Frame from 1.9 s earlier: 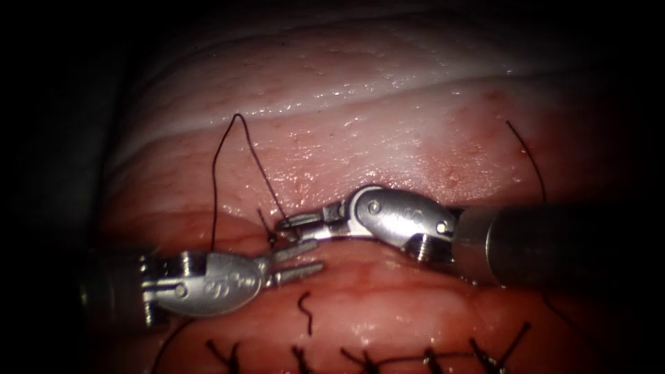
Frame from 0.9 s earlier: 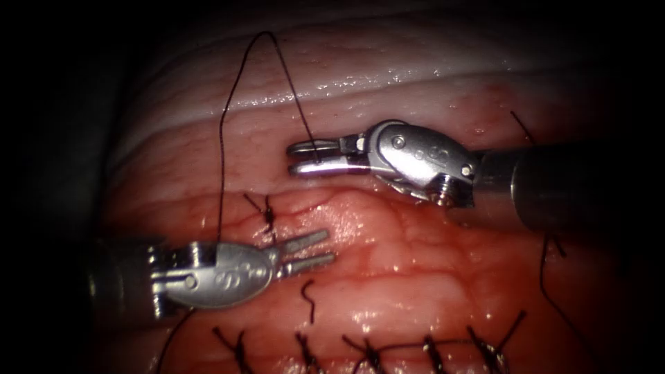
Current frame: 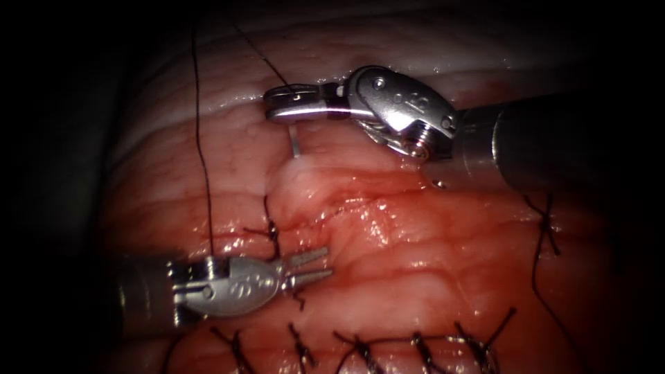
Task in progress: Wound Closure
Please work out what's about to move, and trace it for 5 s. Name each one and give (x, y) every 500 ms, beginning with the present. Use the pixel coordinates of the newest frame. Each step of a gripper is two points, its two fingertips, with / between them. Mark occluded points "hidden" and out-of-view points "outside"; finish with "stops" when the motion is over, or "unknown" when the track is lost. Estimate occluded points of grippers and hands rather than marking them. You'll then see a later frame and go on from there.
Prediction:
curved suture needle: (296, 140) (298, 166) (304, 184) (305, 188) (306, 191) (301, 203) (300, 211) (311, 201) (314, 191) (316, 195) (325, 214)
black suture thread: (206, 145) (208, 156) (214, 161) (216, 165) (217, 169) (218, 176) (218, 181) (219, 179) (220, 179) (220, 182) (219, 198)
left gripper: (327, 251)/(331, 273) (323, 252)/(327, 275) (323, 251)/(327, 274) (319, 251)/(324, 274) (316, 250)/(321, 274) (312, 249)/(318, 274) (310, 248)/(315, 275) (310, 246)/(316, 282) (325, 223)/(337, 267) (342, 210)/(352, 252) (355, 238)/(357, 259)
right gripper: (265, 96)/(267, 114) (261, 118)/(263, 134) (264, 150)/(266, 163) (268, 133)/(272, 161) (271, 116)/(277, 158) (268, 139)/(272, 166) (271, 150)/(275, 169) (298, 112)/(308, 150) (341, 119)/(352, 156) (340, 131)/(351, 168) (349, 147)/(360, 183)

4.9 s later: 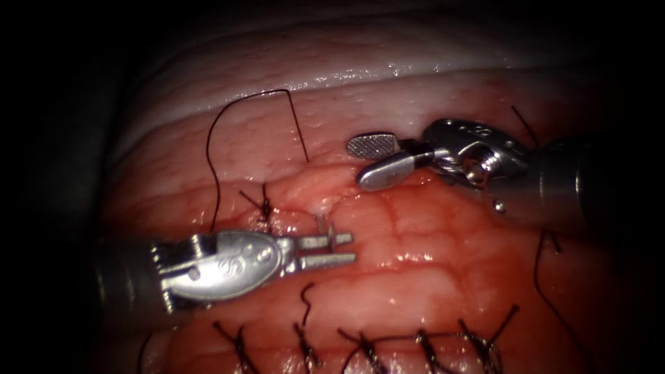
curved suture needle: (323, 213) (332, 220) (335, 213) (338, 206) (341, 198) (346, 196) (349, 198) (345, 201) (359, 189) (358, 185) (354, 194)
black suture thread: (218, 197) (220, 203) (228, 203) (236, 203) (244, 203) stops
left gripper: (352, 238)/(355, 259) (365, 240)/(365, 262) (374, 244)/(374, 266) (383, 249)/(384, 270) (392, 253)/(394, 274) (398, 249)/(400, 270) (402, 249)/(403, 269) (386, 249)/(388, 268) (344, 223)/(347, 237) (325, 199)/(326, 209) (305, 195)/(303, 204)
right gripper: (347, 145)/(359, 182) (357, 153)/(368, 186) (356, 157)/(368, 184) (355, 161)/(369, 182) (354, 165)/(369, 181) (316, 179)/(327, 194) (308, 191)/(319, 206) (309, 191)/(311, 201) (317, 152)/(322, 164) (319, 141)/(324, 154) (316, 147)/(320, 160)

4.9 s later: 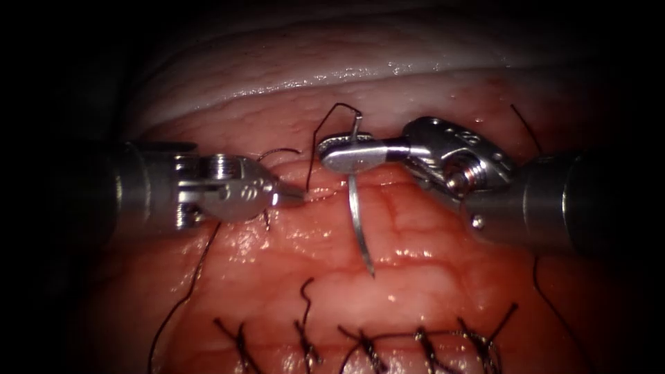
curved suture needle: (357, 194) (341, 194) (326, 181) (316, 170) (317, 185) (313, 206) (318, 183) (318, 168) (316, 162) (314, 168) (315, 189)
black suture thread: (249, 197) (242, 209) (239, 210) (239, 208) (239, 216) (234, 229) (235, 220) (241, 213) stops
left gripper: (306, 192)/(304, 201) (303, 206)/(298, 217) (309, 205)/(299, 228) (311, 203)/(299, 235) (309, 206)/(297, 237) (306, 206)/(294, 239) (317, 208)/(319, 251) (339, 255)/(343, 285) (334, 268)/(339, 294) (328, 266)/(331, 289) (317, 281)/(326, 299)
right gripper: (319, 148)/(323, 161) (304, 143)/(308, 157) (293, 124)/(294, 140) (293, 104)/(292, 124) (296, 127)/(294, 149) (290, 165)/(289, 187) (292, 144)/(291, 164) (289, 125)/(289, 143) (284, 119)/(285, 135) (280, 120)/(281, 134) (282, 145)/(283, 160)

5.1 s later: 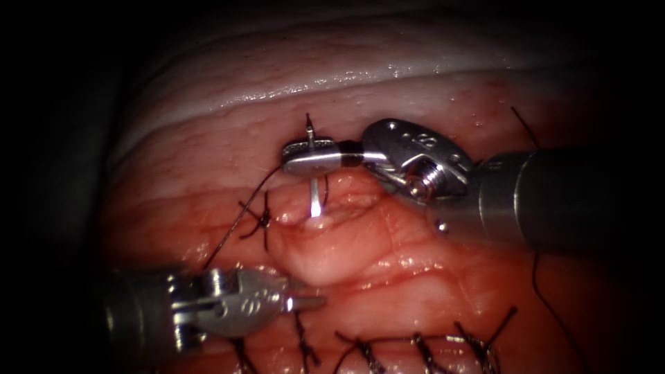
curved suture needle: (316, 194) (311, 212) (305, 229) (307, 207) (307, 195) (315, 203) (274, 205) (262, 204) (230, 200) (239, 221) (247, 242)
black suture thread: (241, 215) (241, 213) (241, 211) (247, 201) (249, 197) (246, 208) (234, 221) (226, 231) (232, 219) (236, 223) (241, 226)
left gripper: (315, 285)/(325, 301) (314, 282)/(322, 300) (313, 279)/(318, 300) (313, 237)/(320, 278) (342, 226)/(347, 251) (345, 231)/(348, 251) (307, 213)/(304, 231) (292, 210)/(285, 233) (246, 214)/(243, 249) (250, 260)/(249, 294) (253, 306)/(254, 339)
right gripper: (283, 151)/(284, 166) (274, 166)/(276, 184) (264, 182)/(269, 202) (316, 150)/(320, 171) (365, 146)/(368, 168) (350, 180)/(351, 213) (338, 206)/(341, 255) (328, 218)/(325, 266) (330, 220)/(328, 264) (323, 223)/(321, 255) (317, 227)/(315, 246)

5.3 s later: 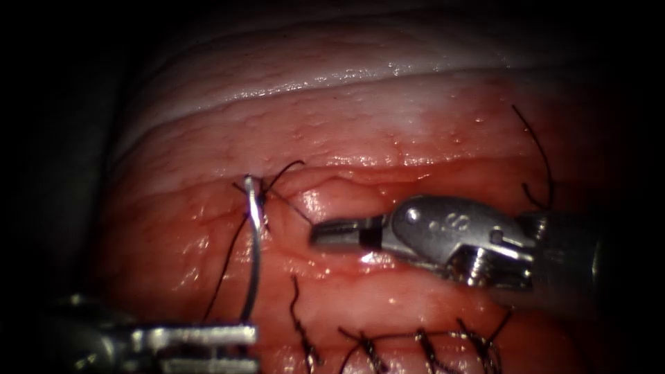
curved suture needle: (253, 255) (219, 294) (187, 282) (163, 253) (150, 234) (95, 208) hidden hidden hidden hidden hidden
black suture thread: (244, 229) (258, 251) (256, 252) (247, 239) (261, 250) (251, 255) (242, 248) (247, 242) (252, 236) (261, 230) (271, 223)
left gripper: (256, 333)/(258, 366) outside outside (164, 323)/(168, 355) (149, 293)/(153, 323) (89, 259)/(93, 288) (49, 242)/(52, 269) (41, 230)/(46, 255) (34, 218)/(40, 240) stops
right gripper: (313, 229)/(311, 241) (308, 268)/(309, 330) (307, 239)/(310, 315) (309, 205)/(310, 245) (326, 298)/(326, 311) (321, 329)/(324, 372) (312, 299)/(316, 350) (315, 275)/(317, 310) (318, 251)/(318, 270) (316, 260)/(318, 290) (311, 289)/(317, 350)

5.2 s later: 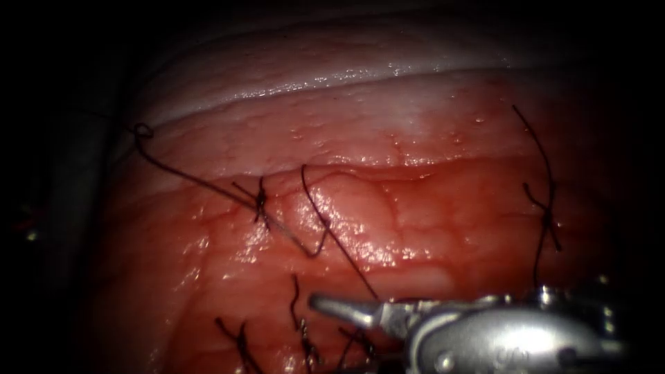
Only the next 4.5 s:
black suture thread: (275, 220) (314, 241) (314, 234) (309, 250) (303, 266) (302, 269) (304, 264) (306, 260) (310, 266) (315, 279)
left gripper: (30, 216)/(35, 238) (22, 212)/(27, 233) (21, 208)/(26, 228) (28, 207)/(33, 226) (35, 207)/(41, 224) (36, 205)/(41, 222) (32, 203)/(37, 221) stops
right gripper: (310, 300)/(317, 373) (337, 201)/(336, 277) (320, 192)/(318, 222) outside outside outside outside (327, 231)/(327, 244) outside outside

